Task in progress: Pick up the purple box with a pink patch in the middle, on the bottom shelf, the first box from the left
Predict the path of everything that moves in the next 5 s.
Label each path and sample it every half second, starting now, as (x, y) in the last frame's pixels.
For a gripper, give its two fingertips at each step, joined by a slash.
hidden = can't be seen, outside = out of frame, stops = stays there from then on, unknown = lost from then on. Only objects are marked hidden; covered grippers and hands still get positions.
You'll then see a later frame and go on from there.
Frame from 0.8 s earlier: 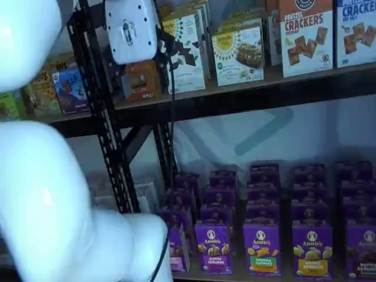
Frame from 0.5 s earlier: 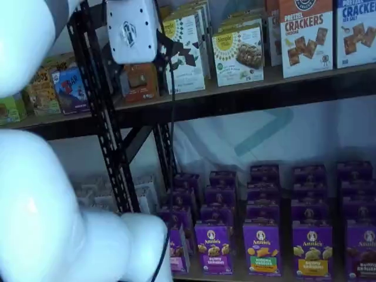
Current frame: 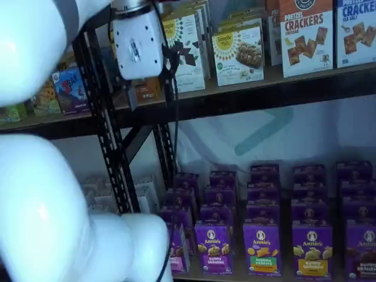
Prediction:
gripper: (135, 105)/(168, 102) (143, 122)/(175, 119) (144, 140)/(174, 138) (144, 155)/(172, 154) (143, 170)/(170, 169) (143, 180)/(169, 180) (143, 188)/(169, 188) (144, 196)/(169, 195) (144, 204)/(168, 204) (145, 209)/(169, 209) (147, 207)/(170, 207)

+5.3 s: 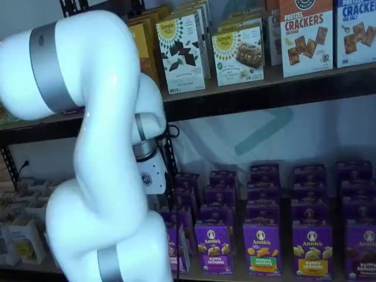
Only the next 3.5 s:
gripper: (148, 207)/(172, 206) (149, 206)/(172, 205) (149, 210)/(172, 209) (152, 208)/(175, 209) (154, 208)/(176, 209) (153, 210)/(175, 211) (157, 215)/(178, 215) (160, 218)/(180, 219)

